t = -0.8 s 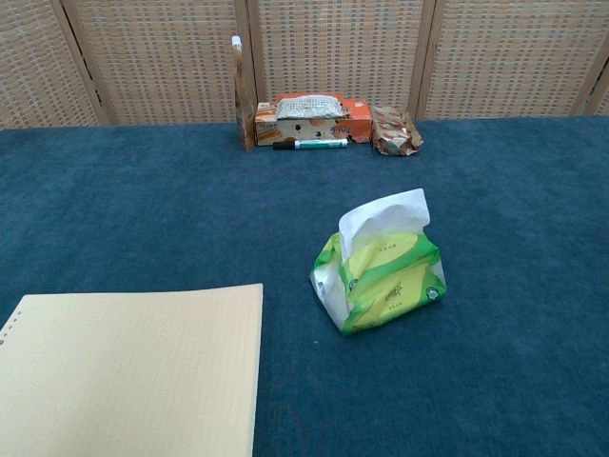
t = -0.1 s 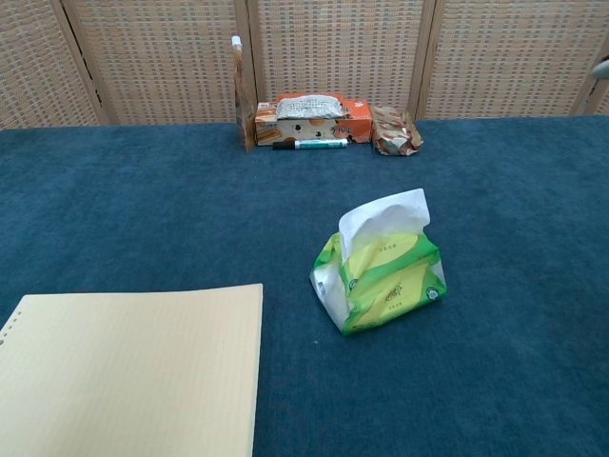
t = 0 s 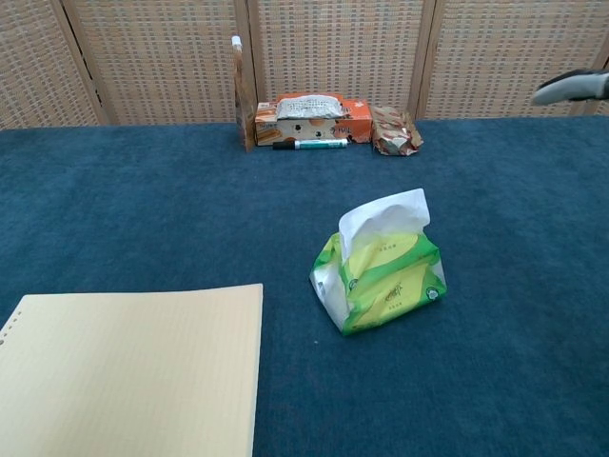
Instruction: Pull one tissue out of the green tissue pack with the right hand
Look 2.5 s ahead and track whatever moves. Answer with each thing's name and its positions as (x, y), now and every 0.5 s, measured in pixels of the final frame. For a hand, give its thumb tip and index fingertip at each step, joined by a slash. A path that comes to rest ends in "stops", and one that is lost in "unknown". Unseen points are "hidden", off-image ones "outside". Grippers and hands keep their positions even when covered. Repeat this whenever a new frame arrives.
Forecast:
white tissue: (383, 227) (383, 227) (378, 216) (371, 156) (371, 84) (378, 99)
right robot hand: (607, 157)/(535, 100) (444, 216)/(402, 174) (414, 188)/(395, 165) (406, 103)/(404, 96) (426, 17)/(428, 19) (433, 42)/(435, 47)

